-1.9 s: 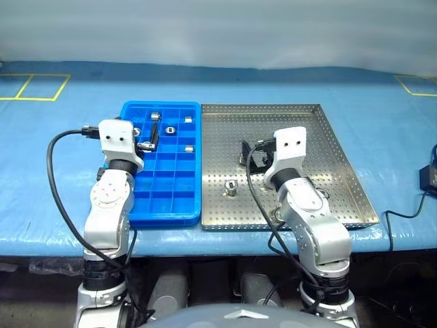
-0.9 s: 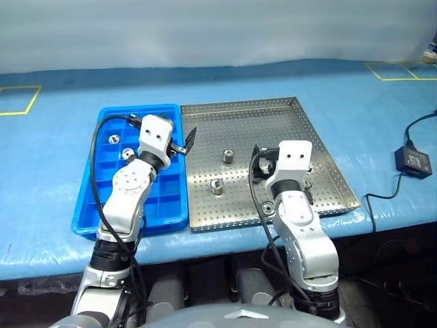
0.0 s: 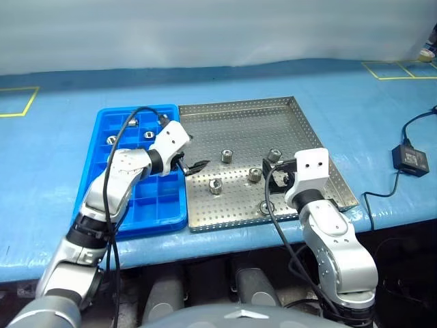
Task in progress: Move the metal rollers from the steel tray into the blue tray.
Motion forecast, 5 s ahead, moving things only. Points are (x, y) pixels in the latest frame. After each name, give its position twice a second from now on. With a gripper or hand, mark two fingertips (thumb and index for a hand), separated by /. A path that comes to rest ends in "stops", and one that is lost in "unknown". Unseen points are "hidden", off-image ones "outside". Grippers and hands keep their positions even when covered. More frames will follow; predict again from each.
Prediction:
metal roller: (216, 186) (217, 186) (214, 188) (169, 157) (132, 145) hidden (115, 167) (109, 170) (104, 172) (112, 168) hidden
metal roller: (227, 156) (228, 156) (224, 155) (234, 156) hidden hidden (241, 158) (231, 157) (227, 151) (185, 142) (152, 146)
metal roller: (255, 175) (256, 175) (253, 174) hidden hidden hidden (264, 178) (259, 176) (253, 175) hidden (271, 179)
metal roller: (274, 156) (276, 156) (272, 154) (282, 158) (293, 162) (294, 163) hidden (274, 155) (273, 155) (279, 157) (290, 161)
metal roller: hidden hidden hidden hidden (318, 195) (319, 196) (315, 193) hidden hidden (309, 190) (315, 193)
metal roller: (266, 208) (268, 208) (264, 206) (271, 211) hidden hidden (278, 213) (269, 209) (265, 207) hidden hidden
left gripper: (191, 137)/(210, 161) (220, 166)/(220, 193) (218, 182)/(213, 197) (166, 152)/(175, 160) (126, 140)/(147, 144) (136, 131)/(164, 135) (186, 131)/(211, 141) (228, 143)/(242, 161) (224, 144)/(235, 157) (179, 138)/(195, 145) (141, 147)/(163, 152)
right gripper: (264, 159)/(297, 154) (257, 161)/(290, 156) (261, 163)/(294, 159) (237, 156)/(268, 148) (218, 153)/(247, 143) (224, 155)/(254, 145) (238, 158)/(269, 150) (252, 161)/(284, 155) (252, 159)/(284, 153) (228, 156)/(258, 147) (206, 158)/(234, 145)

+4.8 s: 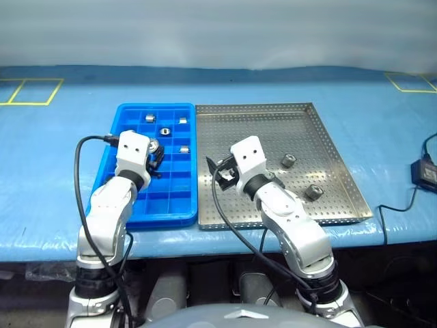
metal roller: hidden hidden hidden (112, 171) (85, 187) (79, 191) (87, 185) (95, 179) hidden (138, 159) (135, 161)
metal roller: (152, 146) hidden hidden (119, 193) (105, 203) hidden hidden hidden hidden (152, 178) (148, 179)
metal roller: (270, 178) (272, 180) (273, 181) (258, 176) (242, 169) (222, 160) (197, 150) (171, 139) (138, 168) (127, 186) hidden
metal roller: (288, 161) (292, 162) (295, 163) (268, 154) hidden hidden hidden hidden (295, 164) (304, 168) (305, 168)
metal roller: (313, 193) (317, 195) (319, 196) (304, 188) (281, 177) (275, 174) (283, 177) (290, 180) (320, 197) (328, 202) (328, 202)
metal roller: hidden hidden hidden (270, 209) (250, 202) (246, 201) (252, 203) (258, 205) hidden hidden hidden
left gripper: (143, 142)/(162, 147) (138, 155)/(165, 159) (153, 151)/(185, 159) (224, 138)/(247, 157) (243, 150)/(261, 169) (224, 147)/(242, 161) (196, 138)/(214, 147) (167, 130)/(187, 133) (129, 159)/(148, 160) (117, 171)/(143, 171) (138, 166)/(173, 171)
right gripper: (206, 156)/(235, 143) (205, 160)/(233, 147) (217, 162)/(246, 150) (266, 168)/(298, 164) (278, 175)/(311, 172) (265, 171)/(297, 168) (247, 165)/(278, 159) (228, 159)/(258, 151) (194, 165)/(221, 144) (188, 170)/(213, 148) (209, 164)/(237, 148)

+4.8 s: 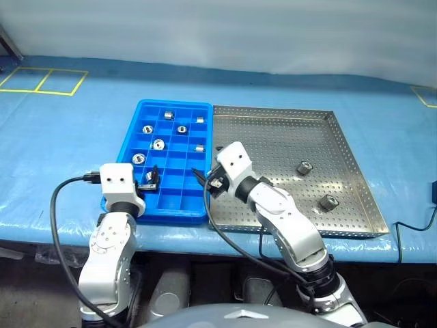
metal roller: (139, 159) (129, 163) (120, 167) (119, 167) (124, 165) (140, 159) (141, 158) (136, 160) (121, 167) stops
metal roller: (152, 178) (144, 181) (136, 185) (135, 185) (138, 184) (153, 177) hidden hidden (135, 186) stops
metal roller: hidden hidden (112, 209) (111, 209) (114, 207) hidden (130, 198) (125, 202) (113, 209) stops
metal roller: (305, 168) hidden hidden hidden (232, 128) (186, 139) (183, 155) (175, 162) (161, 164) stops
metal roller: (328, 202) hidden hidden (312, 191) (314, 194) (331, 204) (333, 206) (328, 203) (314, 193) (310, 187) (296, 180)
metal roller: hidden hidden (275, 212) (274, 212) hidden (291, 221) (291, 222) (288, 221) (276, 213) stops
left gripper: (119, 165)/(156, 165) (167, 169)/(198, 179) (214, 174)/(240, 192) (213, 172)/(239, 191) (170, 156)/(202, 164) (142, 163)/(177, 166) (148, 158)/(183, 164) (169, 158)/(201, 166) (188, 158)/(218, 169) (193, 158)/(222, 170) (192, 158)/(221, 170)
right gripper: (192, 169)/(218, 148) (236, 156)/(267, 148) (279, 143)/(316, 148) (275, 157)/(296, 161) (224, 126)/(241, 123) (181, 143)/(196, 135) (180, 153)/(200, 143) (223, 154)/(251, 148) (289, 173)/(320, 175) (301, 186)/(332, 188) (295, 182)/(326, 184)
human hand on the right: outside outside outside outside outside outside outside outside (329, 171)/(316, 162) (318, 182)/(307, 173) (323, 159)/(318, 152)

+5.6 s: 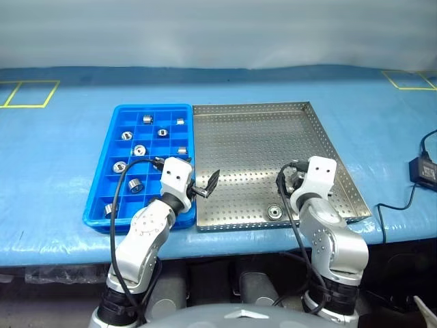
metal roller: (119, 167) (122, 166) (123, 166) (128, 163) (141, 158) (139, 159) (130, 163) (120, 167) (121, 167) (122, 166) (124, 165)
metal roller: (135, 185) (137, 184) (138, 184) (143, 182) (155, 177) (153, 178) (144, 182) (136, 186) hidden hidden hidden
metal roller: (160, 164) hidden hidden (167, 162) (180, 159) (179, 160) (170, 162) (162, 164) (162, 164) stops
metal roller: (294, 179) (295, 179) (287, 176) (236, 161) (197, 163) (198, 179) hidden hidden hidden hidden (185, 186)
metal roller: (274, 213) (276, 213) (277, 214) (275, 213) hidden (291, 222) (286, 218) (280, 215) (266, 201) (240, 180) (214, 159)
left gripper: (190, 158)/(219, 169) (189, 158)/(218, 169) (186, 159)/(215, 170) (161, 168)/(192, 174) (138, 173)/(172, 177) (149, 171)/(182, 176) (167, 169)/(198, 177) (185, 167)/(214, 177) (179, 166)/(209, 175) (163, 165)/(194, 172) (146, 165)/(179, 169)
right gripper: (280, 174)/(311, 174) (284, 172)/(309, 174) (280, 175)/(298, 176) (228, 163)/(244, 157) (190, 169)/(205, 158) (201, 186)/(218, 177) (229, 196)/(250, 188) (257, 205)/(282, 198) (247, 197)/(271, 190) (224, 178)/(245, 170) (201, 160)/(218, 150)
human hand on the right: outside outside outside outside outside outside outside (395, 225)/(392, 217) (367, 213)/(364, 206) (390, 265)/(387, 256) (414, 316)/(409, 305)

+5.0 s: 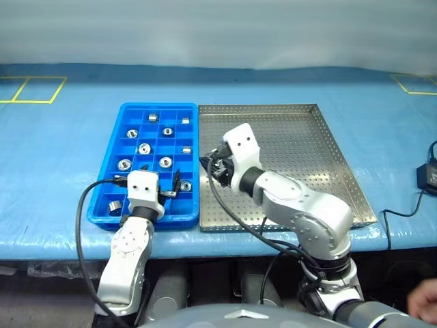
metal roller: (124, 165) (133, 161) (141, 158) (149, 156) (149, 156) (148, 156) (148, 156) (145, 157) (140, 159) (135, 161) (130, 163)
metal roller: hidden hidden hidden (162, 176) (161, 176) (175, 160) (264, 169) hidden hidden hidden hidden
metal roller: (115, 207) (124, 202) (130, 199) (137, 196) (137, 196) (136, 195) (137, 195) (134, 197) (129, 199) (125, 202) (122, 204)
metal roller: (165, 163) (174, 161) (181, 160) (188, 159) hidden hidden (263, 146) hidden hidden hidden (309, 160)
metal roller: (185, 186) hidden hidden hidden hidden hidden hidden (200, 184) hidden hidden hidden
metal roller: (214, 159) (197, 172) (189, 187) (181, 203) (180, 203) (180, 204) (180, 204) (178, 204) hidden hidden hidden
left gripper: (146, 165)/(179, 169) (134, 177)/(168, 180) (128, 184)/(163, 186) (122, 191)/(158, 192) (126, 186)/(161, 188) (129, 183)/(164, 184) (131, 181)/(166, 182) (149, 170)/(183, 175) (169, 163)/(201, 173) (183, 165)/(214, 176) (197, 166)/(227, 180)
right gripper: (201, 160)/(218, 150) (186, 173)/(203, 159) (177, 188)/(196, 170) (168, 202)/(188, 181) (170, 198)/(190, 178) (171, 195)/(191, 174) (171, 195)/(191, 175) (209, 150)/(237, 139) (234, 125)/(266, 122) (233, 133)/(266, 130) (232, 141)/(265, 139)
human hand on the right: (414, 316)/(409, 305) (350, 271)/(345, 263) (269, 217)/(264, 209) (188, 162)/(182, 154) (173, 169)/(168, 159) (176, 163)/(172, 153) (308, 179)/(309, 172) outside outside outside (306, 165)/(303, 154)

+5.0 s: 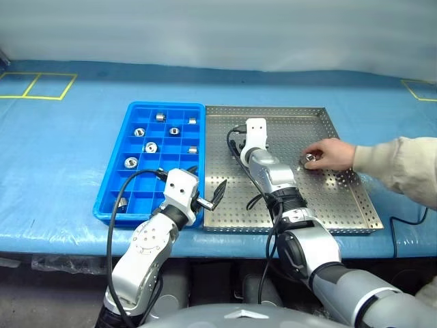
metal roller: (130, 163) (129, 164) (126, 165) (125, 165) (129, 163) (137, 160) (144, 157) (136, 160) (124, 165) stops
metal roller: hidden hidden (276, 182) (275, 181) (278, 183) (287, 186) (293, 189) (286, 185) (275, 181) (272, 173) (257, 146)
metal roller: (122, 204) (120, 205) (117, 207) (116, 208) (117, 207) hidden hidden hidden (115, 207) stops
metal roller: (309, 160) hidden hidden hidden hidden hidden (180, 156) (176, 161) (166, 165) stops
metal roller: hidden hidden hidden hidden hidden hidden (200, 184) (194, 185) (186, 186) hidden (184, 186)
metal roller: hidden hidden (162, 208) (161, 209) (164, 208) (171, 206) (176, 204) hidden hidden hidden hidden
left gripper: (197, 166)/(227, 180) (201, 165)/(231, 180) (204, 167)/(233, 181) (203, 169)/(231, 183) (188, 172)/(217, 183) (157, 178)/(189, 184) (141, 180)/(174, 183) (160, 171)/(192, 177) (182, 165)/(211, 175) (183, 166)/(213, 176) (173, 169)/(203, 176)
right gripper: (232, 141)/(265, 139) (266, 138)/(301, 144) (292, 141)/(325, 153) (287, 150)/(313, 160) (260, 151)/(277, 154) (204, 153)/(220, 148) (172, 160)/(190, 149) (213, 158)/(240, 152) (263, 159)/(292, 158) (262, 173)/(281, 170) (249, 144)/(267, 141)

